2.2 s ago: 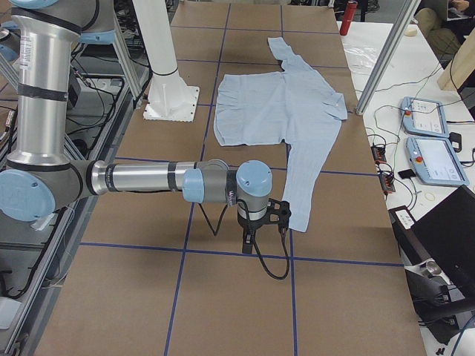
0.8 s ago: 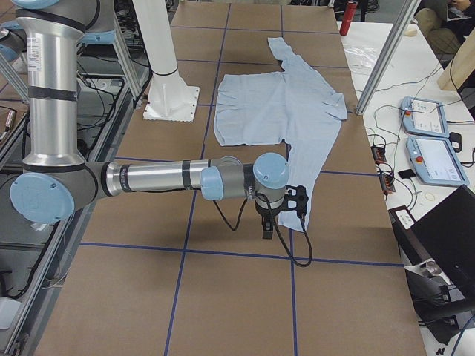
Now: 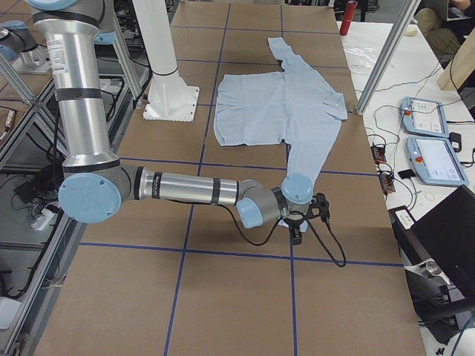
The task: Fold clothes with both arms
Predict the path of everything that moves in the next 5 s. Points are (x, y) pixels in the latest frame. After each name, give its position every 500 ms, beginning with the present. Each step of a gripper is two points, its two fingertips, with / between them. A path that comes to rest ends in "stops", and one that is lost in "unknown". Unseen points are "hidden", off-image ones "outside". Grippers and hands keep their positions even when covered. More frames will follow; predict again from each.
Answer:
light blue shirt: (285, 116) (285, 116) (285, 116) (285, 116) (285, 116) (285, 116) (285, 115) (285, 113) (285, 110) (284, 108) (283, 106)
robot's right gripper: (291, 214)/(295, 237) (287, 215)/(290, 236) (284, 212)/(287, 232) (284, 211)/(287, 229) (283, 213)/(286, 231) (284, 216)/(286, 228) (285, 220)/(285, 221) (292, 202)/(292, 203) (302, 151)/(302, 152) (302, 100)/(302, 101) (299, 75)/(300, 75)

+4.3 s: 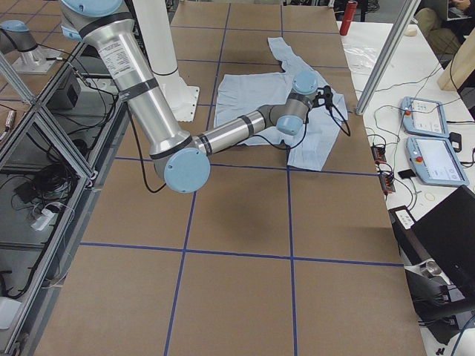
robot's left gripper: outside/(285, 6) (290, 0)/(284, 6) (291, 1)/(285, 7) (291, 1)/(285, 8) (292, 2)/(287, 8) (290, 12)/(288, 17) (280, 25)/(281, 31) (274, 33)/(276, 38) (270, 34)/(271, 38) (268, 36)/(269, 40) (268, 37)/(269, 40)
robot's right gripper: (303, 116)/(303, 117) (301, 81)/(301, 82) (297, 75)/(297, 75) (290, 75)/(290, 76) (287, 62)/(289, 73) (290, 67)/(292, 79) (291, 81)/(293, 94) (287, 92)/(290, 105) stops

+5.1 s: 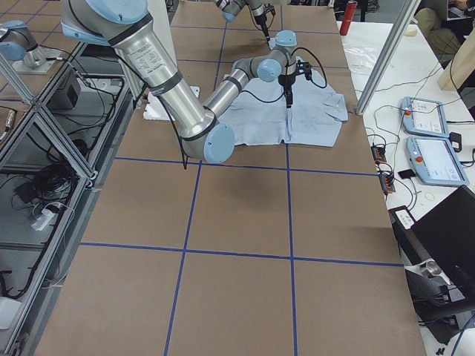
robot's left gripper: (268, 37)/(269, 40) (268, 38)/(269, 40) (269, 39)/(269, 39) (274, 36)/(274, 36) (290, 35)/(290, 35) (303, 51)/(303, 51) (306, 68)/(306, 68) (299, 83)/(299, 83) (296, 94)/(296, 94) (289, 102)/(296, 102) (282, 96)/(294, 97)
robot's right gripper: (286, 94)/(289, 107) (286, 94)/(289, 107) (284, 96)/(287, 109) (282, 111)/(285, 124) (280, 133)/(286, 146) (280, 148)/(287, 162) (278, 153)/(285, 168) (278, 155)/(285, 169) (277, 157)/(284, 172) (277, 157)/(284, 172) (277, 153)/(283, 168)

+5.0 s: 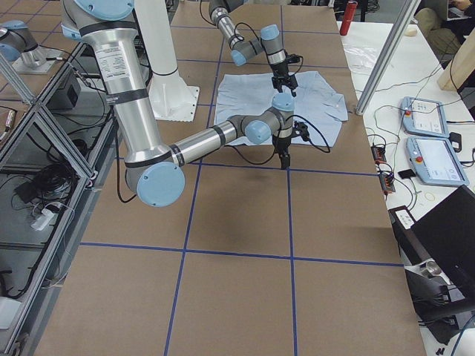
robot's left gripper: (283, 97)/(294, 97) (269, 77)/(276, 80) (262, 66)/(268, 69) (261, 65)/(267, 68) (261, 65)/(266, 68) (261, 65)/(266, 68) (260, 65)/(266, 69) (247, 63)/(251, 67) (225, 70)/(228, 76) (222, 72)/(224, 80) (224, 73)/(226, 79)
robot's right gripper: (277, 153)/(284, 168) (266, 142)/(268, 157) (240, 132)/(240, 148) (230, 137)/(230, 151) (228, 142)/(228, 150) (227, 145)/(227, 148) (226, 142)/(226, 142) (226, 136)/(226, 136) stops

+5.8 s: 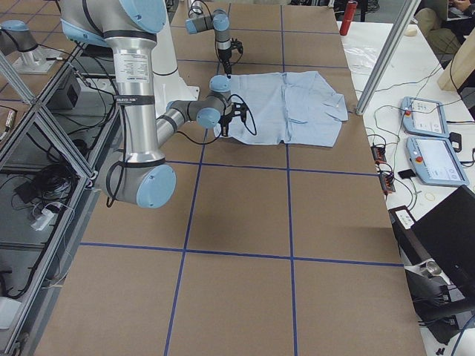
light blue shirt: (283, 109) (283, 109) (283, 109) (284, 108) (286, 108) (288, 107) (293, 107) (298, 106) (303, 105) (306, 106) (309, 106)
robot's left gripper: (227, 73)/(229, 79) (227, 75)/(229, 79) (227, 76)/(228, 79) (228, 77)/(228, 77) (235, 73)/(235, 73) (239, 69)/(239, 69) (246, 63)/(246, 64) (265, 48)/(265, 48) (283, 50)/(283, 50) (304, 50)/(304, 50) (314, 57)/(314, 57)
robot's right gripper: (226, 136)/(226, 136) (226, 137)/(226, 137) (226, 137)/(226, 137) (230, 135)/(230, 135) (235, 134)/(235, 134) (239, 131)/(239, 131) (249, 123)/(249, 123) (268, 114)/(268, 114) (294, 112)/(294, 112) (313, 117)/(313, 117) (321, 120)/(321, 120)

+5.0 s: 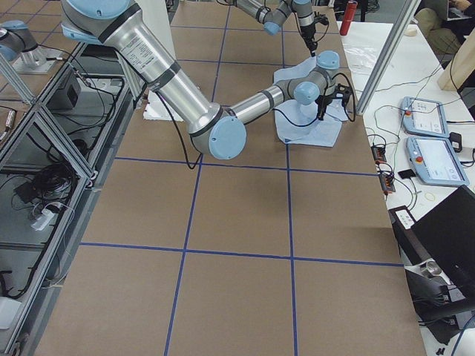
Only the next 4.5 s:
light blue shirt: (309, 106) (309, 107) (309, 108) (309, 108) (309, 108) (309, 108) (309, 108) (288, 117) (265, 128) (246, 136)
robot's left gripper: (313, 57)/(314, 57) (316, 61)/(316, 61) (315, 60)/(318, 62) (313, 56)/(320, 61) (312, 54)/(318, 58) (311, 53)/(318, 57) (311, 53)/(317, 58) (308, 52)/(314, 56) (302, 50)/(308, 54) (296, 47)/(301, 51)
robot's right gripper: (321, 120)/(321, 120) (323, 123)/(323, 123) (326, 120)/(324, 127) (315, 121)/(312, 136) (293, 129)/(291, 144) (286, 134)/(285, 144) (284, 135)/(284, 135) (268, 137)/(268, 137) (224, 137)/(224, 137) (176, 128)/(176, 128)

